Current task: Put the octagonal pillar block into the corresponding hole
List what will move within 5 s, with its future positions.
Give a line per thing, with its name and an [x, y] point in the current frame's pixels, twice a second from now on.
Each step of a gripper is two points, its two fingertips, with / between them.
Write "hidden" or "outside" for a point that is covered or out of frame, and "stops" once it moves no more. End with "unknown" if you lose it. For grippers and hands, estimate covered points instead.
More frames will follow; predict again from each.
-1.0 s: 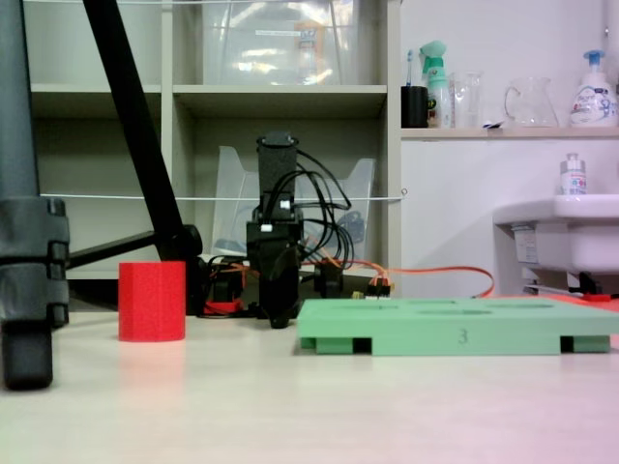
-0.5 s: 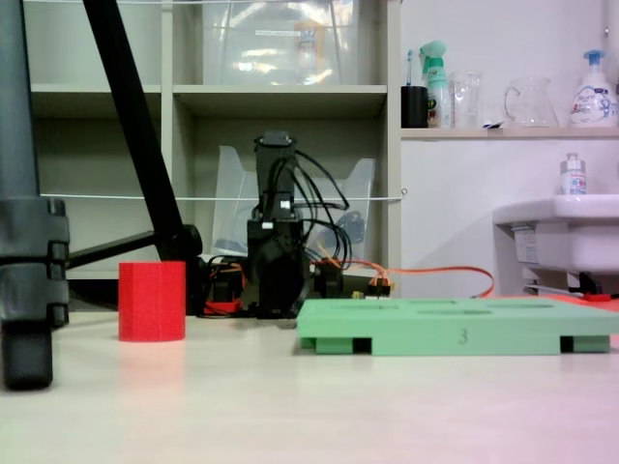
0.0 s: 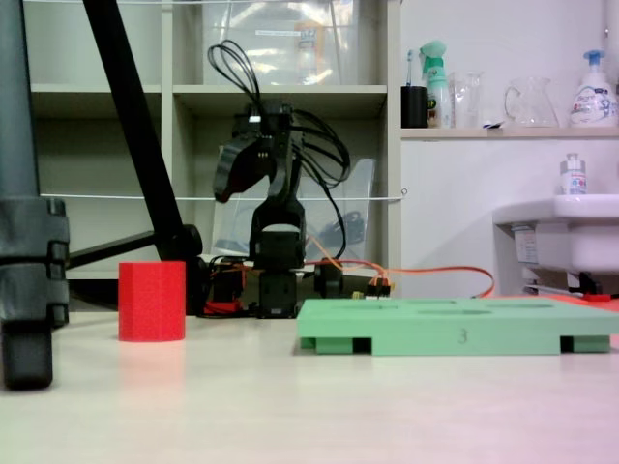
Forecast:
red octagonal pillar block: [152, 301] [152, 301] [152, 301] [151, 301] [149, 301] [147, 301] [204, 283] [301, 251] [388, 232] [435, 260] [459, 274]
black robot gripper: [221, 200]/[277, 205] [160, 203]/[237, 222] [128, 243]/[206, 270] [113, 262]/[189, 290] [109, 272]/[185, 298] [109, 272]/[179, 293] [168, 250]/[238, 267] [265, 215]/[342, 228] [353, 192]/[434, 202] [407, 218]/[483, 229] [433, 231]/[506, 242]

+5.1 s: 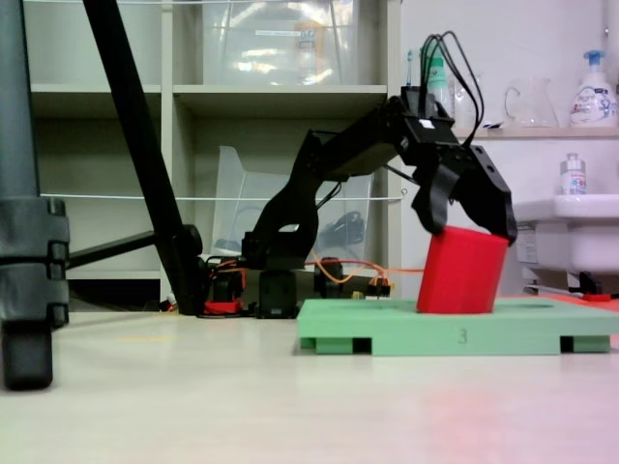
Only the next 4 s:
red octagonal pillar block: [462, 276] [461, 276] [459, 277] [459, 284] [454, 305] stops
black robot gripper: [436, 233]/[510, 244] [430, 236]/[509, 241] [425, 240]/[506, 241] [422, 248]/[504, 248] [415, 224]/[489, 225] [345, 113]/[353, 118] [252, 164]/[255, 169] [258, 243]/[260, 248] [265, 323]/[266, 328]

